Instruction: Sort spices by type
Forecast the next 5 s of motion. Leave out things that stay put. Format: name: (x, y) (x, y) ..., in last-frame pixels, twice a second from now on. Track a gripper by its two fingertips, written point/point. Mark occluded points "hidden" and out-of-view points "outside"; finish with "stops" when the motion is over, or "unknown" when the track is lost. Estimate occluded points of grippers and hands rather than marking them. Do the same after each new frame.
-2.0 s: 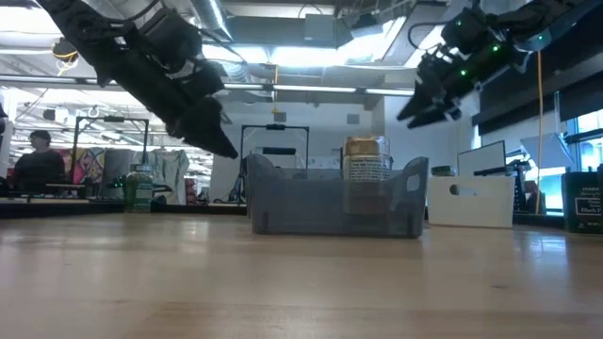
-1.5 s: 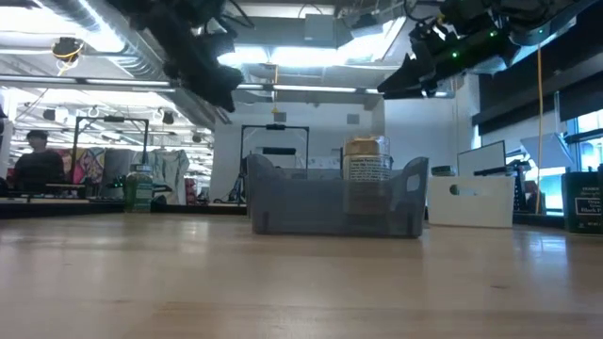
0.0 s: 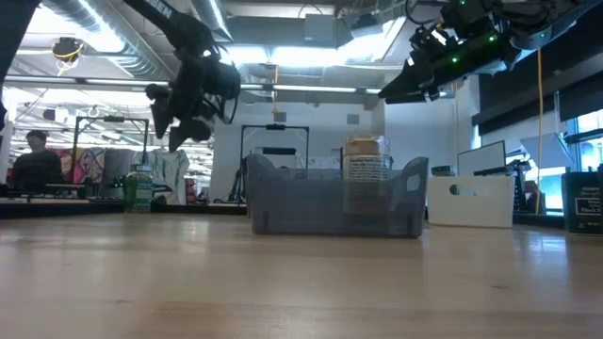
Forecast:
glass spice jar with green label: (139, 188) (139, 188) (139, 188) (139, 188) (139, 188) (141, 188) (146, 188) (154, 188) (161, 189) (171, 182) (182, 171)
robot's left gripper: (159, 138)/(170, 151) (173, 148)/(181, 158) (158, 145)/(170, 158) (152, 145)/(170, 160) (139, 162)/(153, 181) (135, 167)/(149, 188) (137, 181)/(151, 197) (146, 181)/(157, 196) (153, 182)/(162, 195) (160, 185)/(163, 192) (179, 168)/(179, 174)

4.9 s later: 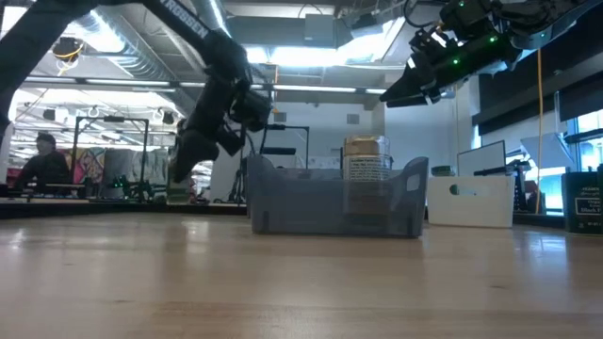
glass spice jar with green label: (179, 176) (198, 170) (220, 175) (239, 169) (222, 186) (236, 188) stops
robot's left gripper: (175, 174)/(176, 180) (196, 172)/(195, 176) (219, 177)/(219, 179) (235, 170)/(238, 171) (216, 189)/(218, 190) (230, 193)/(232, 195) (233, 176)/(233, 178) (222, 140)/(226, 138) (210, 162)/(214, 161) (198, 183)/(199, 184) (201, 176)/(209, 180)
robot's right gripper: (380, 100)/(387, 107) (380, 100)/(387, 107) (380, 100)/(387, 107) (379, 99)/(387, 105) (380, 100)/(387, 106) (380, 101)/(387, 107) (380, 101)/(387, 107) (379, 98)/(385, 105) (352, 90)/(353, 100) (296, 111)/(300, 119) (251, 128)/(258, 135)

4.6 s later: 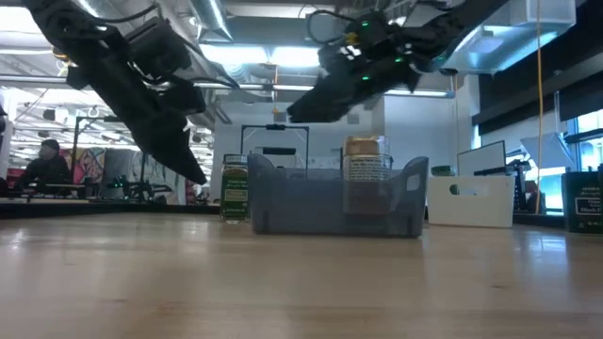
glass spice jar with green label: (236, 188) (236, 188) (236, 188) (236, 188) (240, 182) (268, 125) (346, 77) (413, 100) (432, 135) (441, 170) (441, 189)
robot's right gripper: (285, 113)/(289, 121) (246, 133)/(253, 140) (230, 156)/(241, 161) (220, 163)/(233, 168) (223, 163)/(231, 166) (252, 101)/(258, 105) (334, 55)/(341, 55) (401, 83)/(409, 81) (421, 129)/(432, 127) (427, 159)/(439, 157) (427, 170)/(439, 169)

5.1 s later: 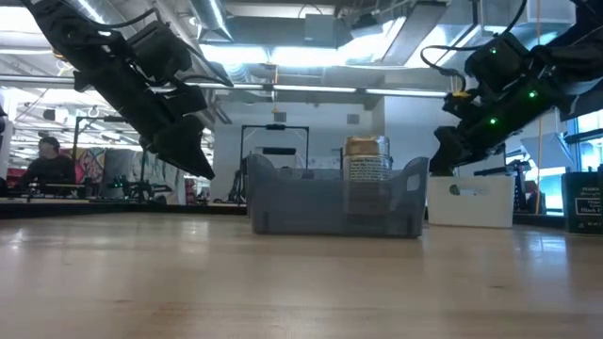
robot's left gripper: (201, 175)/(212, 178) (201, 175)/(212, 178) (201, 175)/(212, 178) (201, 175)/(212, 178) (203, 173)/(214, 175) (219, 164)/(224, 164) (221, 161)/(227, 161) (223, 159)/(228, 159) (223, 159)/(228, 160) (217, 166)/(221, 168) (217, 166)/(222, 167)
robot's right gripper: (427, 170)/(439, 169) (424, 171)/(436, 171) (425, 172)/(436, 171) (422, 165)/(442, 163) (400, 127)/(413, 136) (405, 95)/(400, 120) (429, 79)/(418, 105) (531, 126)/(517, 148) outside/(586, 152) outside outside

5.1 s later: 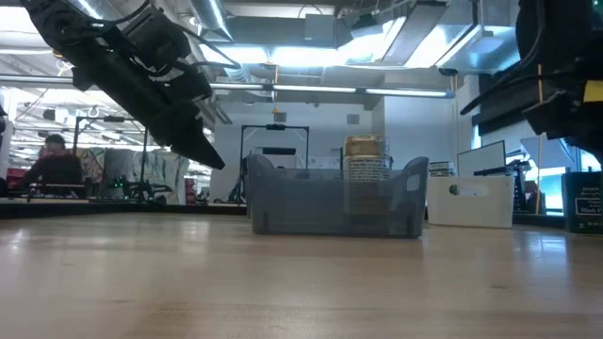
dark green pepper tin: hidden hidden (390, 83) (344, 98) (320, 114) (320, 162) hidden hidden hidden hidden hidden
robot's right gripper: outside (480, 106)/(475, 107) (386, 84)/(387, 83) (346, 106)/(347, 102) (319, 114)/(320, 112) (324, 168)/(325, 165) (325, 186)/(326, 182) (327, 188)/(327, 185) (327, 196)/(328, 189) (353, 133)/(352, 131) (410, 86)/(408, 91)

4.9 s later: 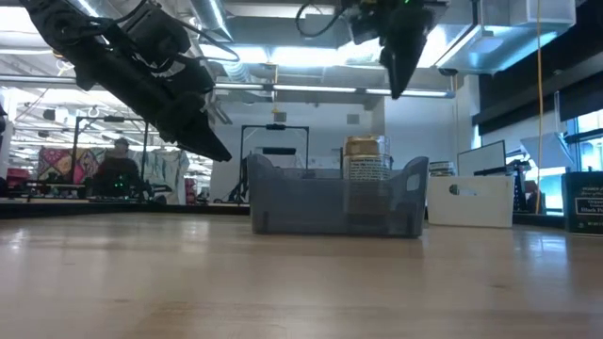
dark green pepper tin: (586, 202) (586, 202) (586, 202) (586, 202) (585, 201) (584, 201) (507, 158) (408, 117) (365, 119) (343, 149) (329, 169)
robot's right gripper: (402, 93)/(398, 99) (414, 72)/(414, 78) (497, 108)/(494, 109) (596, 159)/(586, 155) (600, 194)/(587, 188) (591, 195)/(584, 192) (497, 145)/(495, 146) (401, 104)/(401, 103) (363, 107)/(363, 104) (328, 123)/(329, 120) (329, 168)/(330, 165)

